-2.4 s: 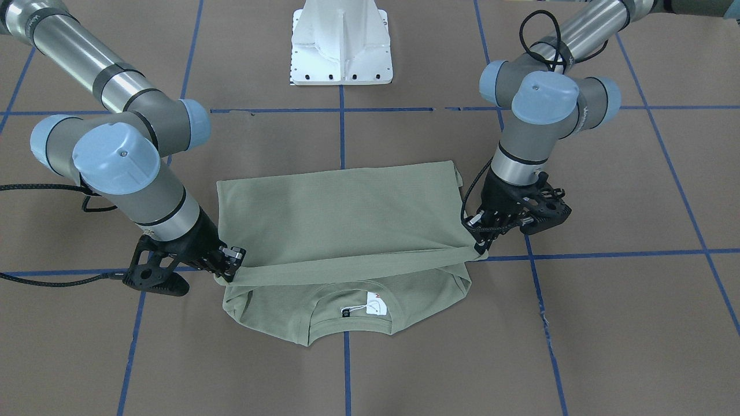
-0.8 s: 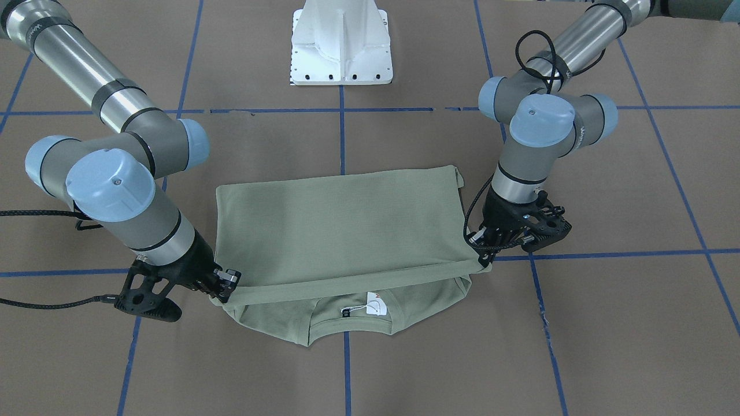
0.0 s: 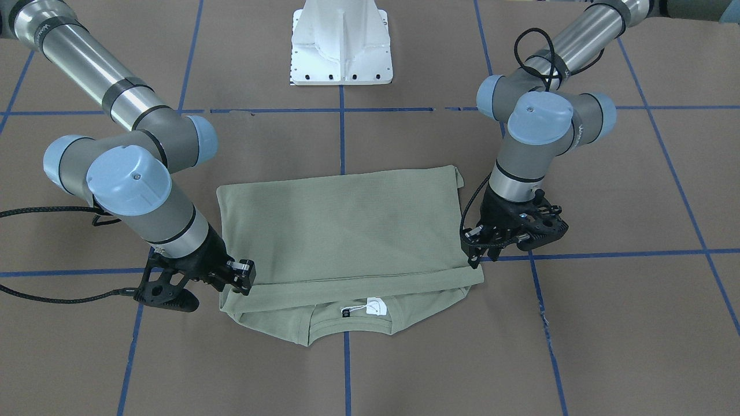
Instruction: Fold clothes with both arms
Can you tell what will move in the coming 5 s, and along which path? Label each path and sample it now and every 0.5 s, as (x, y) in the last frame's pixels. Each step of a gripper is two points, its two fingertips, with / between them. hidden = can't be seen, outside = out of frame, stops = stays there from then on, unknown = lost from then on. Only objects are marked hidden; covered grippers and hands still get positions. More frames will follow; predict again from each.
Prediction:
olive green T-shirt: (345, 248) (345, 248) (345, 248) (345, 248) (344, 248) (343, 248) (338, 244) (303, 219) (272, 181) (265, 173) (262, 169)
robot's left gripper: (489, 262)/(472, 268) (498, 252)/(461, 262) (497, 249)/(459, 258) (493, 246)/(454, 254) (494, 246)/(455, 254) (495, 246)/(456, 254) (493, 244)/(454, 251) (493, 243)/(454, 251) (494, 245)/(455, 252) (489, 242)/(449, 249) (461, 212)/(423, 215)
robot's right gripper: (246, 292)/(227, 290) (255, 281)/(212, 276) (245, 226)/(205, 224) (241, 204)/(203, 201) (241, 198)/(210, 196) (225, 197)/(224, 197) (216, 179)/(215, 179) (197, 138)/(196, 138) (196, 82)/(195, 82) (199, 57)/(192, 56) (215, 86)/(186, 85)

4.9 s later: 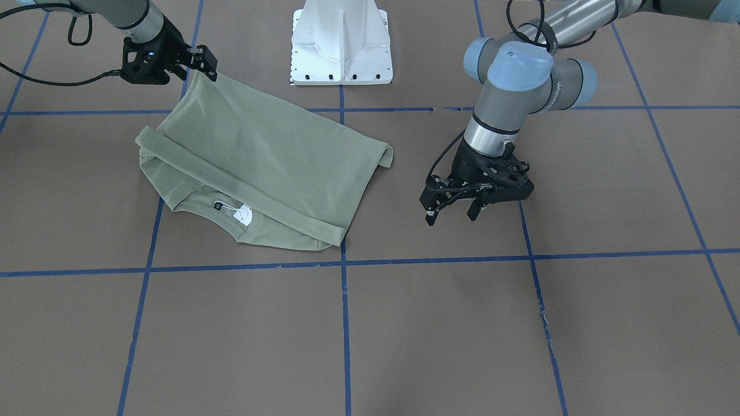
olive green T-shirt: (262, 169) (262, 169) (262, 169) (262, 169) (262, 169) (267, 173) (273, 177) (296, 199) (318, 223) (319, 234) (319, 246)
robot's left gripper: (467, 221)/(429, 225) (416, 168)/(383, 174) (389, 143)/(358, 151) (391, 148)/(362, 157) (387, 154)/(366, 161) (378, 160)/(375, 161) (398, 188)/(395, 189) (418, 239)/(415, 240) (416, 293)/(412, 294) (379, 330)/(375, 331) (376, 341)/(371, 342)
robot's right gripper: (213, 77)/(187, 76) (216, 119)/(180, 119) (221, 143)/(185, 144) (224, 146)/(188, 146) (224, 146)/(188, 146) (224, 145)/(188, 145) (223, 143)/(187, 144) (221, 145)/(185, 145) stops

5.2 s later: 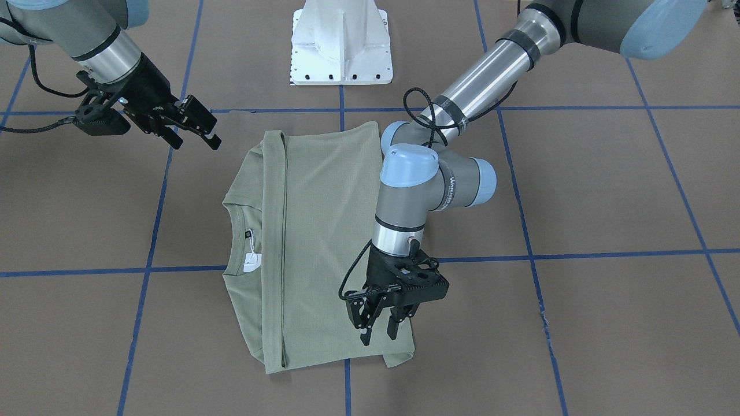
robot's left gripper: (385, 342)/(366, 346) (419, 345)/(374, 357) (457, 295)/(415, 303) (478, 229)/(437, 231) (487, 217)/(447, 219) (486, 216)/(447, 218) (484, 216)/(445, 218) (483, 215)/(444, 217) (478, 212)/(439, 214) (470, 209)/(431, 210) (461, 204)/(422, 205)
robot's right gripper: (218, 147)/(182, 147) (217, 151)/(181, 150) (223, 156)/(182, 158) (273, 166)/(230, 169) (296, 153)/(256, 157) (295, 153)/(256, 157) (287, 153)/(249, 156) (287, 152)/(250, 155) (283, 153)/(245, 156) (258, 157)/(219, 159) (220, 156)/(178, 159)

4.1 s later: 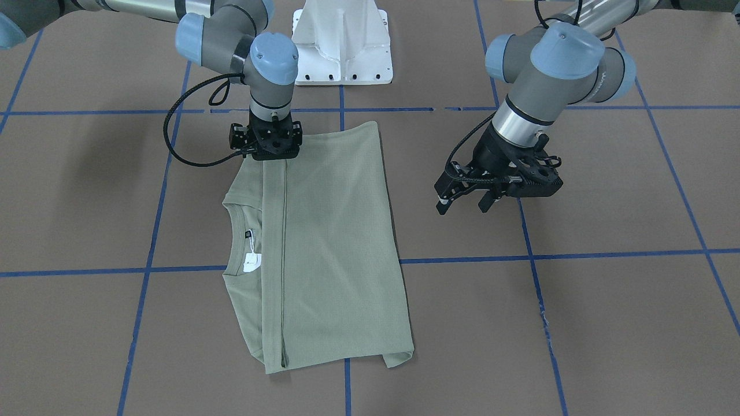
robot's left gripper: (478, 212)/(439, 213) (469, 208)/(430, 210) (460, 203)/(422, 204) (461, 201)/(422, 201) (460, 199)/(421, 199) (454, 190)/(413, 185) (451, 186)/(410, 181) stops
robot's right gripper: (281, 154)/(243, 157) (252, 156)/(213, 159) (220, 156)/(178, 159) (266, 177)/(223, 183) (284, 195)/(242, 205) (280, 215)/(239, 226) (273, 223)/(232, 234) (274, 224)/(233, 235) (259, 232)/(218, 243) (229, 244)/(185, 256) (259, 262)/(213, 276)

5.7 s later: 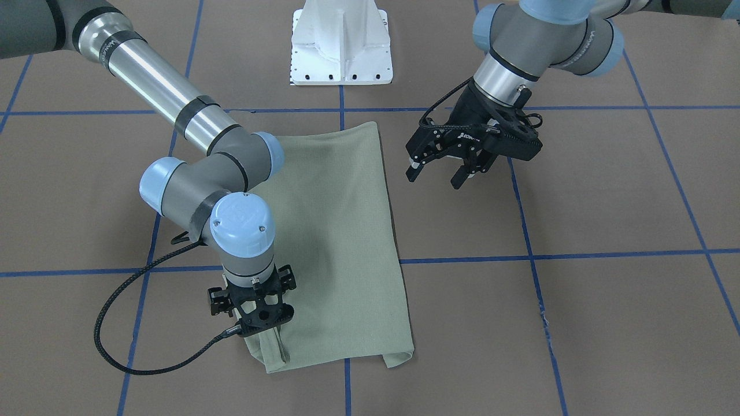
robot's left gripper: (451, 189)/(409, 181) (451, 189)/(409, 181) (450, 189)/(408, 181) (438, 181)/(398, 176) (392, 143)/(358, 144) (374, 120)/(344, 126) (378, 130)/(350, 137) (378, 135)/(354, 142) (377, 135)/(353, 142) (376, 136)/(353, 142) (370, 138)/(358, 142)
robot's right gripper: (277, 297)/(233, 312) (260, 313)/(214, 327) (226, 329)/(177, 343) (241, 310)/(191, 326) (215, 243)/(162, 256) (196, 194)/(145, 206) stops

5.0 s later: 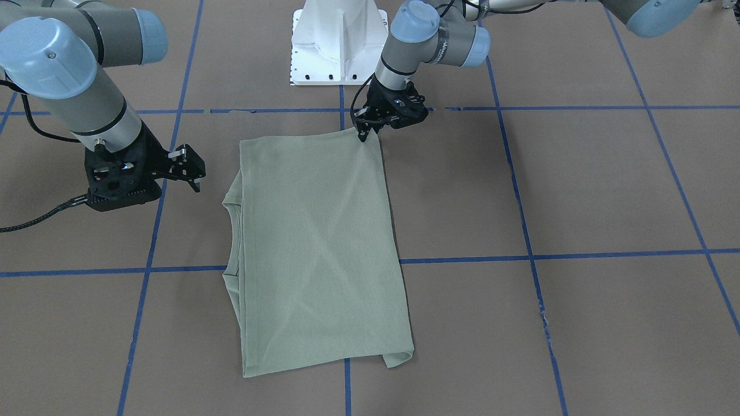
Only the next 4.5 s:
robot's left gripper: (370, 138)/(358, 142) (364, 138)/(362, 138) (358, 130)/(356, 130) (356, 125)/(354, 126) stops
robot's right gripper: (197, 189)/(146, 201) (203, 185)/(153, 195) (245, 156)/(200, 158) (280, 134)/(240, 130) (281, 137)/(245, 130) (278, 145)/(244, 135) (279, 144)/(246, 133) (279, 144)/(246, 133) (277, 144)/(251, 135) (267, 141)/(265, 140)

